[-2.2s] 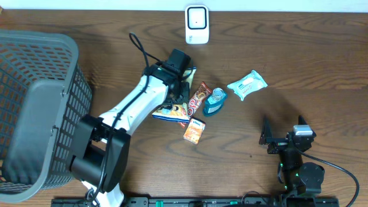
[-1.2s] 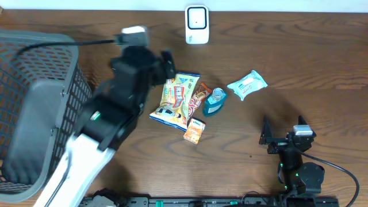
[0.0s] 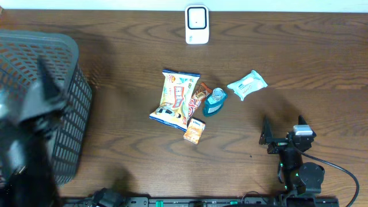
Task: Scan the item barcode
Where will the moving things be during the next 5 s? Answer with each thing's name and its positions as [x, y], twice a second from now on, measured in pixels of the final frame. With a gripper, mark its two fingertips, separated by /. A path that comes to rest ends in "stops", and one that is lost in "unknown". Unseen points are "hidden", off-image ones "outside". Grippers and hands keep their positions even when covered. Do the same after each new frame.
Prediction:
robot's left gripper: outside/[39, 60] outside outside outside outside outside/[39, 114] outside/[21, 200] outside/[24, 162] [61, 108]/[97, 108] [101, 102]/[133, 109] [105, 103]/[138, 111]
robot's right gripper: [266, 117]/[297, 116] [266, 117]/[297, 116] [266, 117]/[297, 116] [266, 117]/[296, 116] [266, 115]/[289, 118] [264, 116]/[286, 120] [260, 118]/[281, 123] [254, 119]/[276, 119] [264, 117]/[293, 115] [253, 131]/[280, 128] [247, 133]/[271, 125]

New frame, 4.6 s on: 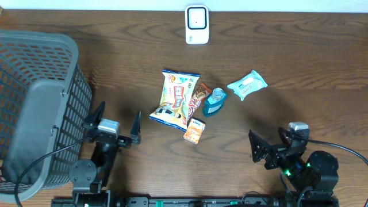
teal mouthwash bottle: [214, 102] [214, 102] [214, 102] [214, 102] [214, 102] [214, 102] [214, 102] [214, 102] [214, 102] [214, 97] [214, 93]
robot's left gripper: [105, 102]/[137, 111] [106, 105]/[138, 113] [116, 133]/[143, 140] [115, 132]/[143, 140] [112, 128]/[141, 136] stops
robot's right gripper: [251, 132]/[277, 128] [246, 132]/[271, 122] [242, 115]/[266, 102] [243, 96]/[267, 83] [239, 87]/[264, 70] [221, 108]/[235, 78] [216, 96]/[224, 61] [216, 103]/[214, 71] [219, 112]/[212, 85] [216, 112]/[210, 92] [215, 95]/[214, 88]

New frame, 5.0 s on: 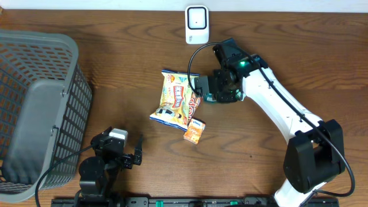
robot's right gripper: [215, 95]/[214, 88] [215, 86]/[217, 79] [214, 86]/[221, 80] [215, 92]/[223, 84] [212, 80]/[225, 70] [213, 66]/[241, 52] [206, 82]/[234, 76] [209, 88]/[238, 86] [208, 91]/[231, 90] [215, 89]/[223, 88] [216, 95]/[222, 94]

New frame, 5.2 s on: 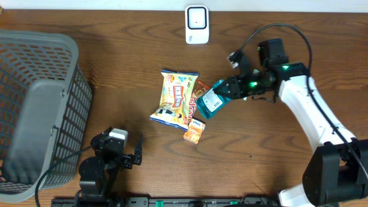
teal mouthwash bottle: [214, 99] [203, 97] [202, 97] [206, 90] [212, 76] [217, 54] hidden [195, 13] [219, 13] [282, 14] hidden
robot's right gripper: [216, 90]/[221, 89] [211, 87]/[211, 86] [211, 87]/[211, 86] [212, 84]/[215, 82] [212, 69]/[218, 67] [215, 39]/[223, 35] [207, 12]/[214, 7] [186, 11]/[190, 6] [194, 17]/[196, 12] [270, 5]/[278, 0] [315, 43]/[324, 42]

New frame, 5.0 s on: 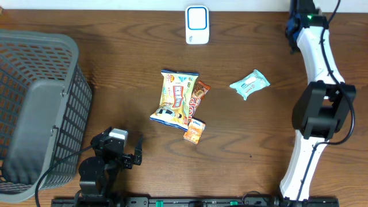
mint green wipes packet: [250, 85] [250, 85] [250, 85] [250, 85] [250, 85] [250, 85] [250, 85] [251, 81] [229, 83] [210, 84] [195, 83]
robot's right gripper: [316, 46]/[324, 46] [353, 73]/[363, 74] [362, 85]/outside [346, 33]/outside [245, 50]/[276, 55] [225, 81]/[248, 74] [225, 83]/[241, 86] [234, 83]/[248, 89] [245, 87]/[245, 87] [199, 94]/[199, 94] [188, 92]/[188, 92]

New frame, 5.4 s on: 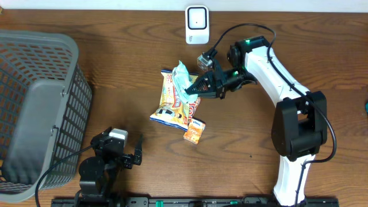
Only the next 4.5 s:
mint green wipes packet: [183, 82] [182, 97] [181, 113] [186, 107] [195, 86] [198, 45] [201, 20] [220, 19] [258, 28] [296, 38]
robot's right gripper: [188, 93]/[188, 93] [182, 108]/[182, 108] [188, 122]/[188, 122] [196, 119]/[196, 119] [208, 100]/[208, 100] [208, 53]/[208, 53] [208, 28]/[208, 27] [211, 22]/[211, 22] [220, 31]/[220, 31] [281, 39]/[281, 39]

